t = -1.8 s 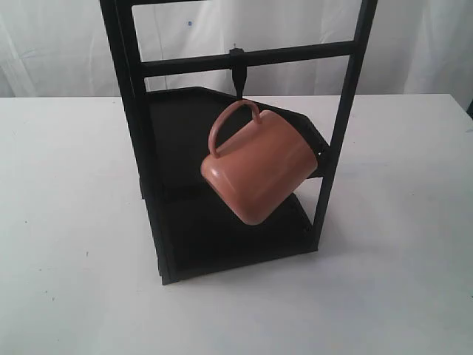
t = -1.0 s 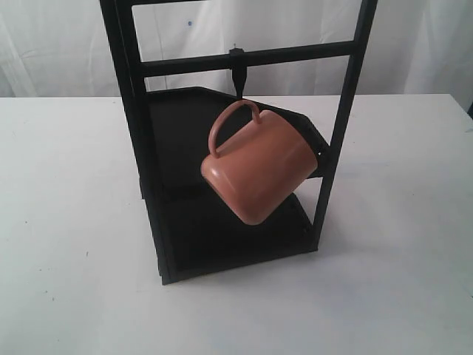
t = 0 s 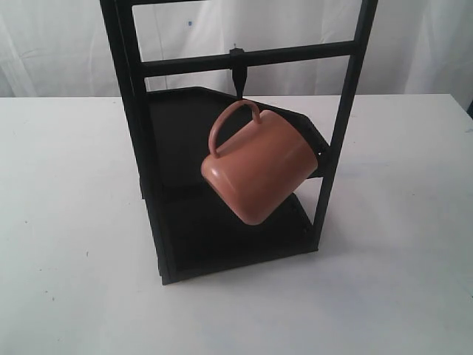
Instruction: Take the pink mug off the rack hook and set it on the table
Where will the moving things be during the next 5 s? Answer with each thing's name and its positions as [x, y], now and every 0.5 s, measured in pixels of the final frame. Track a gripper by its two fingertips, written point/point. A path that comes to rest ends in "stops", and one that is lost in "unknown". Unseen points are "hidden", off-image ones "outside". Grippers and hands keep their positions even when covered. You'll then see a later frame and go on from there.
pink mug: [258, 163] [258, 163] [258, 163] [258, 163] [258, 163] [258, 163] [253, 166] [250, 165] [256, 152] [254, 142] [215, 191]
robot's right gripper: outside [461, 185]/[461, 185] [352, 174]/[352, 174] [312, 170]/[316, 163] [298, 160]/[317, 128] [274, 177]/[290, 148] [260, 198]/[268, 169] [260, 190]/[265, 175] [259, 180]/[260, 176] [255, 175]/[256, 172] [228, 183]/[229, 178]

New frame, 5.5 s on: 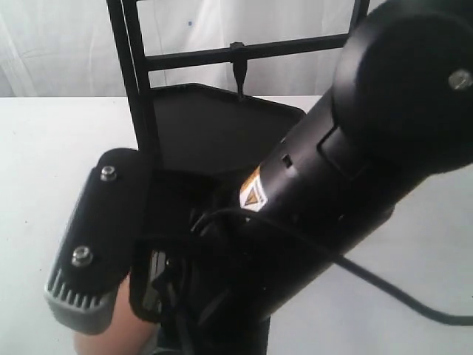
pink mug: [122, 325] [129, 283] [119, 256] [112, 255] [110, 266] [108, 276] [108, 280] stops
robot's right gripper: outside [126, 338]/[130, 331] [97, 306]/[101, 300] [94, 293]/[98, 288] [73, 306]/[76, 301] [86, 312]/[89, 308] [87, 316]/[90, 312] [85, 326]/[97, 309] [55, 284]/[76, 258] [55, 233]/[59, 229] [252, 267]/[252, 267]

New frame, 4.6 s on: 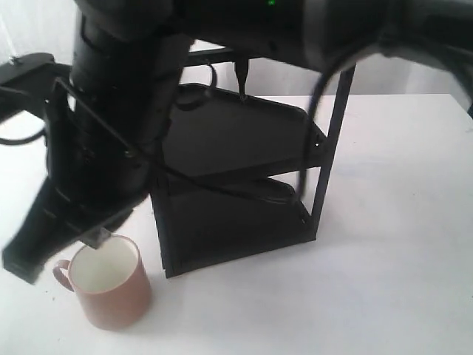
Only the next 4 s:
robot's right gripper: [79, 244]/[80, 244] [305, 261]/[305, 261] [470, 225]/[470, 225] outside outside outside outside outside outside

